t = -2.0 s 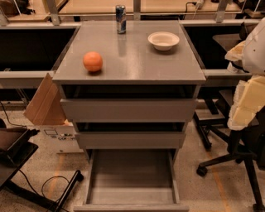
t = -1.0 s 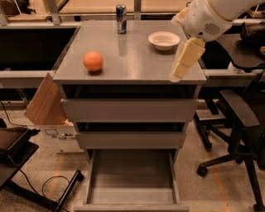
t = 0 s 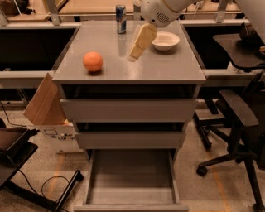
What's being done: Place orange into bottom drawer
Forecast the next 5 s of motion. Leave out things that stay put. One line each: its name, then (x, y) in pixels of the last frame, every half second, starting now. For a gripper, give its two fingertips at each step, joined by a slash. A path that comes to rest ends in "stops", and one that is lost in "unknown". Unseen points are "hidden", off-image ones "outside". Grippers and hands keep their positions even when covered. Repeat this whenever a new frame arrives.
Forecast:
orange: (93, 62) (93, 62) (93, 62) (93, 62) (93, 62) (93, 62) (93, 62) (93, 56) (96, 43) (107, 50) (117, 75)
black office chair: (247, 145) (247, 145) (247, 145) (247, 145) (247, 145) (247, 145) (247, 145) (247, 145) (248, 146) (255, 162) (259, 188)
robot gripper: (131, 59)/(133, 1) (110, 62)/(112, 8) (97, 67)/(99, 19) (89, 72)/(93, 30) (88, 74)/(93, 36) (88, 73)/(92, 45) (89, 72)/(92, 53) (90, 69)/(92, 46) (92, 57)/(93, 30) (101, 67)/(104, 35) (110, 91)/(113, 61)

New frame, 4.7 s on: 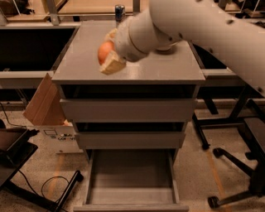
orange: (110, 53) (120, 86) (124, 106) (126, 119) (128, 132) (128, 142) (128, 152) (127, 154) (125, 156) (125, 161) (127, 165)
black office chair: (258, 168) (260, 198) (261, 209) (261, 210) (261, 210) (261, 210) (261, 210) (261, 210) hidden hidden hidden
robot gripper: (104, 71)/(107, 37) (113, 102)/(117, 73) (117, 120)/(122, 94) (118, 131)/(124, 108) (119, 143)/(127, 121) (120, 152)/(128, 132) (120, 161)/(129, 142) (119, 163)/(128, 145) (117, 164)/(125, 148) (118, 169)/(126, 153) (120, 171)/(128, 157)

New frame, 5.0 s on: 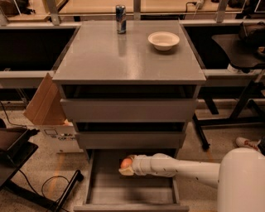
orange: (127, 165) (129, 166) (129, 171) (128, 176) (128, 179) (130, 188) (132, 198) stops
black office chair: hidden (261, 210) (261, 210) (261, 210) (261, 210) (261, 207) (261, 203) stops
robot gripper: (120, 171)/(128, 157) (122, 173)/(130, 159) (122, 177)/(130, 164) (122, 182)/(130, 169) (122, 185)/(129, 171) (121, 188)/(129, 170) (120, 191)/(129, 169) (120, 192)/(130, 169) (121, 196)/(130, 170) (122, 203)/(132, 172) (122, 208)/(132, 175)

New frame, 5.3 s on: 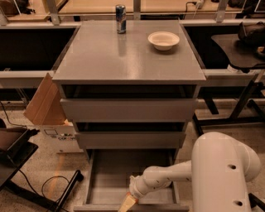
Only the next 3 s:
robot gripper: (120, 210)/(131, 178) (122, 208)/(133, 175) (126, 196)/(136, 171) (132, 182)/(142, 157) (135, 179)/(145, 154) (146, 181)/(157, 155) (160, 182)/(176, 159)

